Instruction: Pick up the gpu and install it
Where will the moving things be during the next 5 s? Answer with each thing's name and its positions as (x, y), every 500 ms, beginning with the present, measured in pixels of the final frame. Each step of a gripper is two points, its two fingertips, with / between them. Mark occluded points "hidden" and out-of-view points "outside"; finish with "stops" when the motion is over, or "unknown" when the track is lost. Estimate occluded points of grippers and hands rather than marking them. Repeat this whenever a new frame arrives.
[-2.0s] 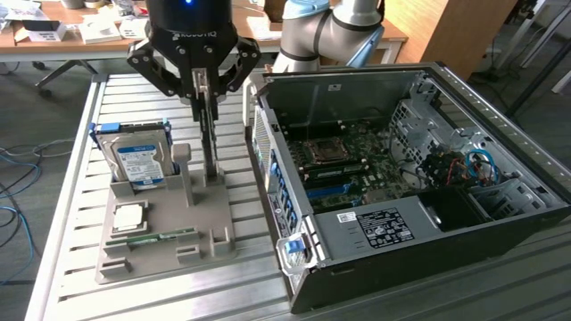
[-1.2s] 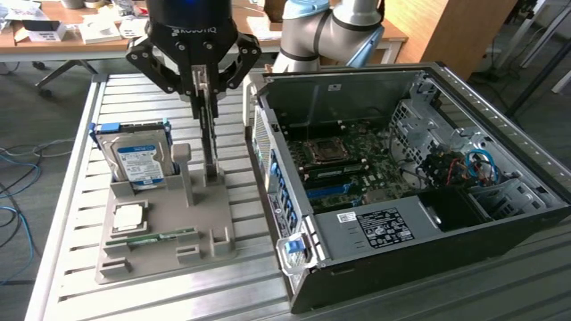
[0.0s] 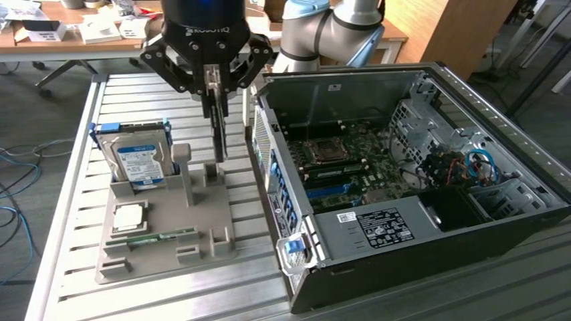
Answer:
graphics card: (217, 119) (226, 118) (235, 117) (246, 115) (257, 114) (269, 113) (281, 112) (293, 111) (305, 109) (317, 108) (329, 106)
gripper: (223, 114)/(210, 115) (231, 113)/(218, 114) (240, 112)/(227, 113) (250, 111)/(237, 112) (261, 110)/(249, 111) (273, 109)/(261, 110) (285, 107)/(273, 108) (297, 106)/(285, 107) (309, 105)/(298, 106) (322, 103)/(311, 104) (335, 101)/(324, 102)

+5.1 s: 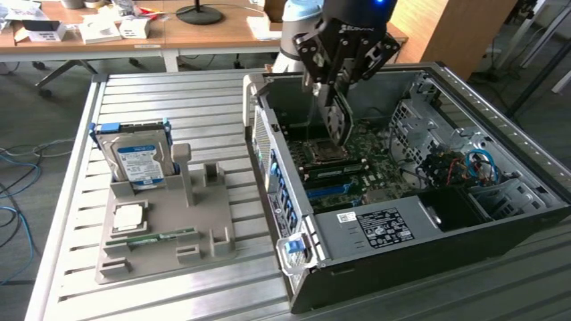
graphics card: (331, 106) (343, 105) (354, 103) (366, 101) (377, 100) (381, 99) (385, 99) (388, 99) (392, 98) stops
gripper: (337, 101)/(326, 102) (350, 99)/(340, 100) (363, 98)/(353, 99) (374, 96)/(364, 97) (385, 95)/(375, 96) (392, 94)/(382, 95) (392, 94)/(382, 95) (397, 94)/(387, 95) stops

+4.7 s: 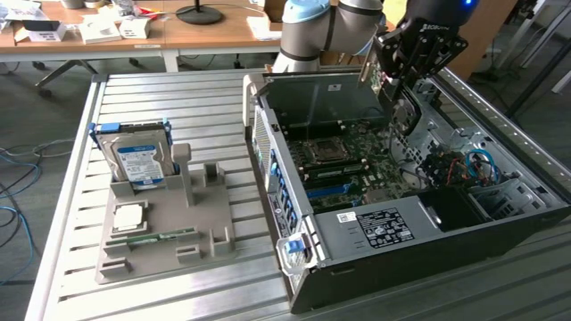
graphics card: (393, 97) (393, 97) (393, 97) (393, 97) (392, 96) (390, 96) (388, 95) (386, 95) stops

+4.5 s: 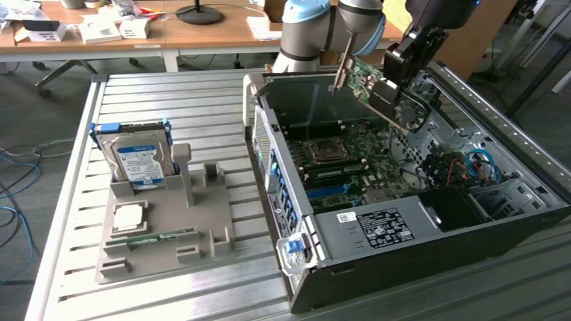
graphics card: (383, 95) (382, 95) (380, 95) (379, 95) (377, 95) (376, 96) (374, 97) (374, 99) stops

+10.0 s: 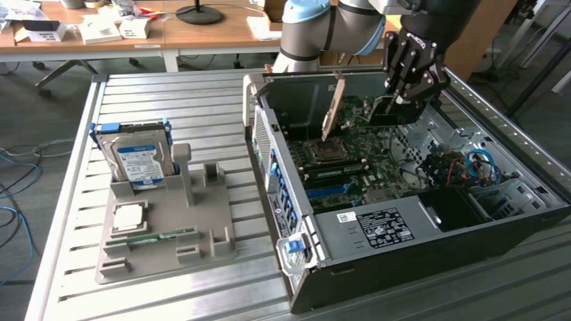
graphics card: (372, 111) (371, 113) (370, 115) (369, 116) (368, 117) (366, 121) (366, 122) (365, 123) (364, 125) stops
gripper: (387, 104)/(392, 111) (386, 107)/(390, 114) (385, 108)/(390, 115) (385, 108)/(389, 115) (383, 111)/(388, 118) (381, 115)/(386, 122) (381, 116)/(385, 123) (380, 117)/(385, 124) stops

